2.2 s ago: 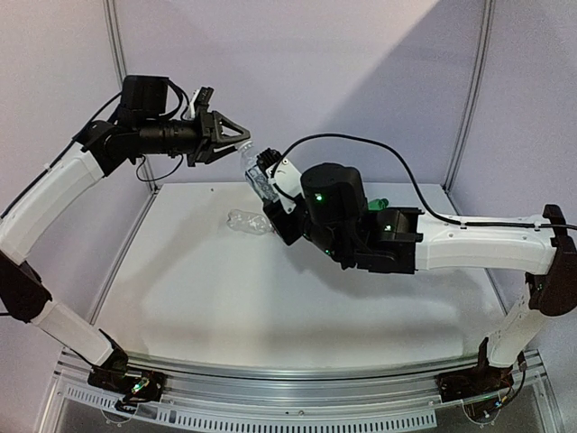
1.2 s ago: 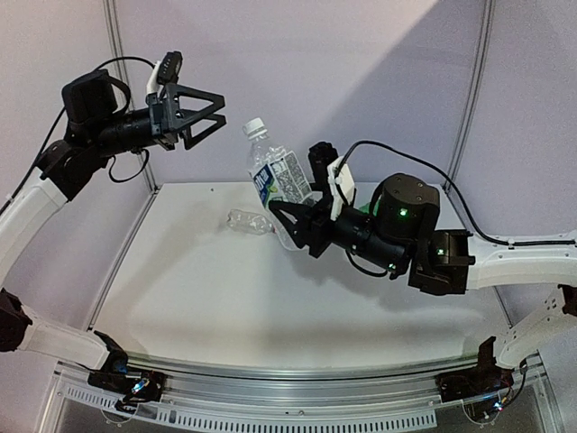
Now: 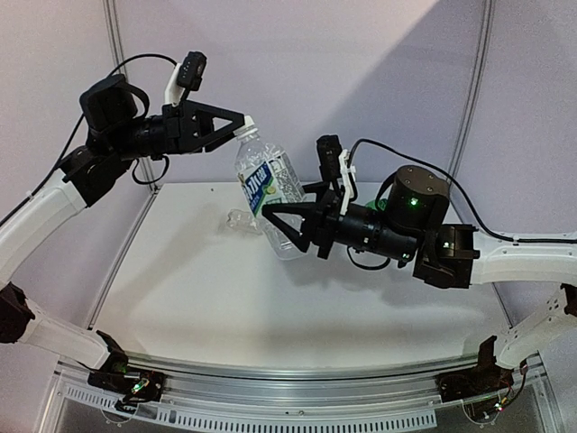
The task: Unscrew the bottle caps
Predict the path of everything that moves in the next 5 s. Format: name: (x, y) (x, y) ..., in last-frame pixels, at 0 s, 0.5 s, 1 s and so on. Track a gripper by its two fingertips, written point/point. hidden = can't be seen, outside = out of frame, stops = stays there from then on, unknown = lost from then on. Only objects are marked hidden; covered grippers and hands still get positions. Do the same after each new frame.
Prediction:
clear bottle with blue-green label: (270, 192) (277, 188) (287, 179) (286, 185) (286, 186) (280, 183) (271, 190) (267, 191) (266, 193) (269, 188) (277, 186)
white bottle cap: (243, 124) (253, 123) (268, 116) (263, 128) (264, 129) (256, 119) (242, 124) (236, 125) (235, 127) (241, 123) (251, 128)
robot's left gripper: (249, 123)/(243, 119) (252, 124)/(249, 122) (270, 119)/(275, 114) (262, 135)/(274, 125) (241, 131)/(265, 111) (210, 117)/(214, 107) (230, 115)/(218, 111) (241, 120)/(228, 117) (243, 124)/(236, 122) (248, 122)/(246, 120) (259, 137)/(265, 130)
robot's right gripper: (265, 209)/(277, 195) (266, 209)/(278, 196) (278, 192)/(298, 182) (277, 197)/(297, 185) (278, 200)/(298, 188) (272, 195)/(288, 182) (264, 208)/(275, 194) (263, 209)/(273, 195) (262, 211)/(272, 197) (265, 204)/(276, 191) (275, 198)/(296, 184)

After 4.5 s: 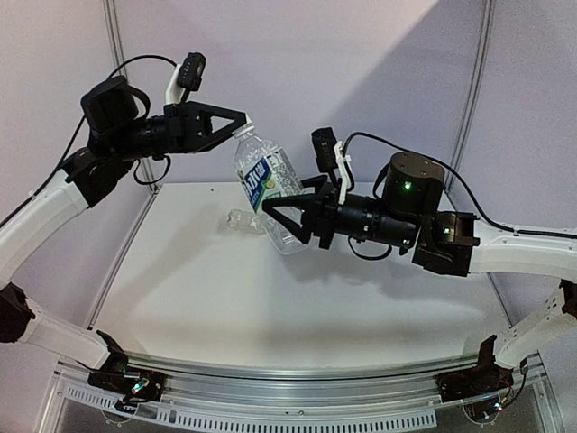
clear bottle with blue-green label: (270, 188) (277, 186) (284, 184) (288, 182) (290, 181) (285, 181) (282, 182) (282, 186) (281, 190) (283, 192) (290, 192)
white bottle cap: (242, 123) (251, 128) (259, 132) (263, 128) (265, 121) (260, 120) (256, 119) (256, 123) (246, 123) (220, 139) (208, 199)
robot's left gripper: (248, 122)/(246, 120) (259, 137)/(265, 130) (261, 142)/(277, 127) (242, 129)/(262, 105) (236, 123)/(246, 105) (252, 116)/(253, 104) (261, 122)/(261, 116) (260, 126)/(262, 120) (251, 125)/(255, 118) (216, 136)/(221, 129) (205, 208)/(213, 203)
robot's right gripper: (265, 204)/(276, 191) (275, 198)/(296, 184) (276, 198)/(298, 185) (281, 195)/(303, 183) (280, 195)/(300, 181) (272, 197)/(291, 182) (271, 198)/(291, 183) (273, 202)/(292, 187) (273, 207)/(292, 193) (275, 209)/(294, 195) (281, 207)/(301, 194)

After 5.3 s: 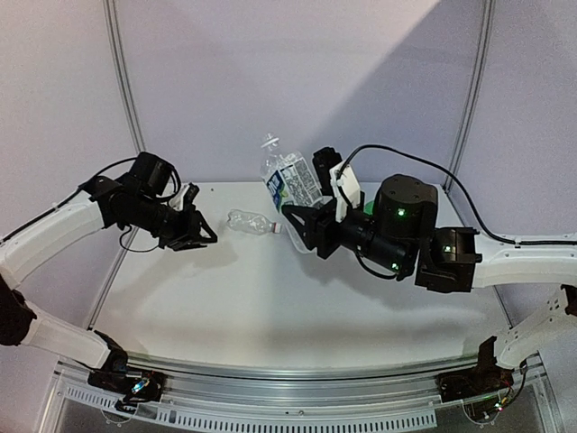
clear bottle with blue-green label: (293, 192) (300, 191) (303, 191) (302, 192) (300, 191) (295, 192) (277, 204) (272, 210) stops
white bottle cap: (211, 239) (213, 264) (214, 284) (215, 292) stops
robot's left gripper: (207, 244)/(216, 240) (209, 274)/(218, 271) (208, 287)/(218, 285) (207, 292)/(221, 290) (198, 245)/(221, 241) (193, 189)/(212, 185) (209, 151)/(206, 154) (232, 147)/(220, 155) (242, 152)/(233, 158) (245, 153)/(241, 156) (247, 153)/(245, 155)
robot's right gripper: (284, 208)/(304, 194) (292, 206)/(312, 193) (294, 207)/(314, 194) (294, 207)/(314, 194) (292, 208)/(312, 194) (287, 209)/(306, 195) (273, 224)/(288, 207) (266, 229)/(278, 212) (265, 231)/(276, 214) (267, 232)/(278, 216) (262, 240)/(285, 211)

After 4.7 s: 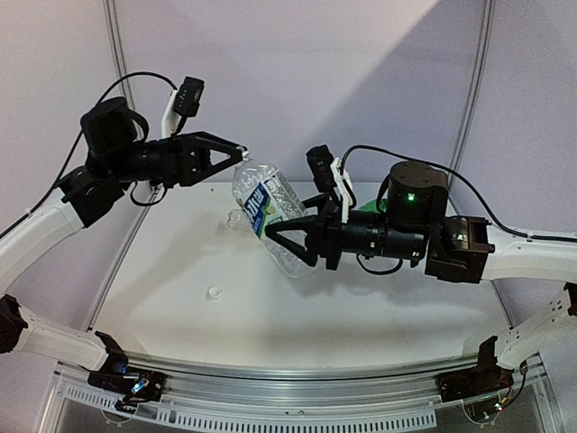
clear bottle with blue-green label: (271, 212) (274, 210) (243, 209) (208, 216) (181, 230) (154, 245) (152, 249) (154, 247) (161, 245) (166, 244) (166, 244)
robot's left gripper: (245, 152)/(241, 155) (246, 158)/(247, 159) (221, 163)/(229, 164) (170, 190)/(181, 190) (140, 207)/(151, 206) (132, 217)/(142, 215) (132, 223)/(141, 220) (133, 222)/(143, 219) (132, 220)/(147, 215) (128, 214)/(149, 207) (118, 190)/(149, 179)
robot's right gripper: (267, 231)/(278, 216) (264, 240)/(289, 212) (277, 222)/(311, 200) (287, 218)/(323, 198) (290, 217)/(327, 199) (290, 217)/(328, 200) (289, 218)/(327, 201) (289, 220)/(326, 201) (284, 225)/(322, 205) (283, 225)/(321, 206) (285, 214)/(320, 197)

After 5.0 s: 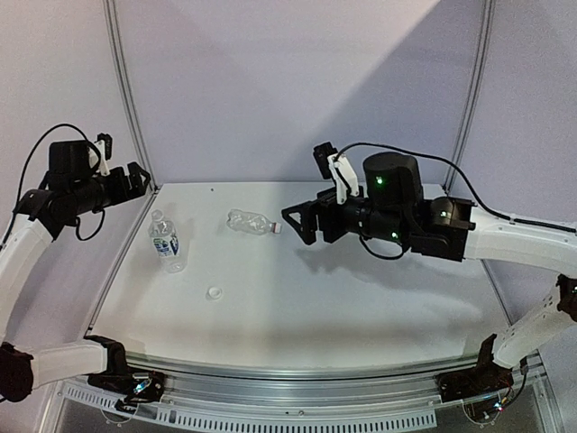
clear bottle with red neck ring: (252, 223) (252, 223) (252, 223) (252, 223) (252, 223) (253, 222) (253, 222) (252, 222) (255, 213) (261, 196) (276, 195)
robot's left gripper: (119, 188)/(149, 177) (134, 188)/(161, 179) (133, 191)/(157, 180) (134, 194)/(158, 179) (136, 196)/(158, 178) (139, 194)/(162, 177) (139, 193)/(162, 177) (137, 194)/(159, 179) (135, 193)/(157, 178) (130, 192)/(153, 181) (130, 189)/(154, 182)
robot's right gripper: (284, 213)/(318, 197) (275, 216)/(297, 202) (272, 220)/(289, 204) (262, 212)/(279, 206) (259, 215)/(274, 222) (261, 226)/(274, 233) (251, 241)/(272, 237) (260, 240)/(275, 236) (264, 239)/(272, 237) (273, 227)/(281, 222) (298, 219)/(306, 214)

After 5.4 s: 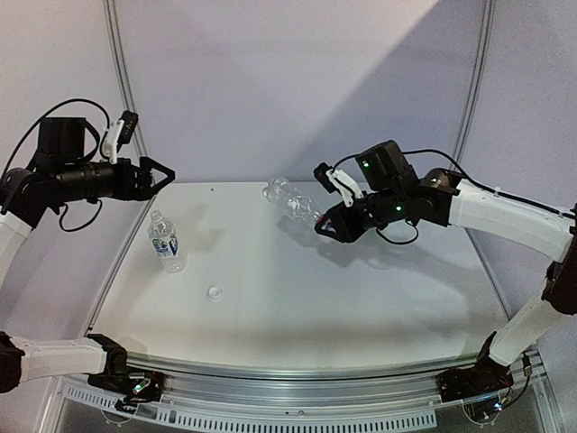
clear bottle with red neck ring: (296, 204) (300, 228) (301, 244) (303, 250) (304, 254) (304, 254) (303, 243) (282, 172) (278, 140) (279, 127) (280, 125)
robot's left gripper: (148, 174)/(174, 176) (195, 166)/(221, 194) (247, 205)/(254, 257) (273, 220)/(269, 270) (279, 236)/(274, 268) (282, 236)/(277, 265) (276, 237)/(279, 265) (264, 192)/(275, 207) (269, 163)/(274, 167) (280, 159)/(280, 159) (281, 156)/(279, 156)
robot's right gripper: (318, 229)/(326, 224) (331, 253)/(337, 248) (337, 268)/(341, 263) (339, 271)/(342, 266) (341, 276)/(343, 272) (339, 274)/(348, 260) (362, 239)/(374, 214) (360, 205)/(377, 185) (325, 177)/(342, 163) (306, 158)/(323, 146) (283, 142)/(296, 134)

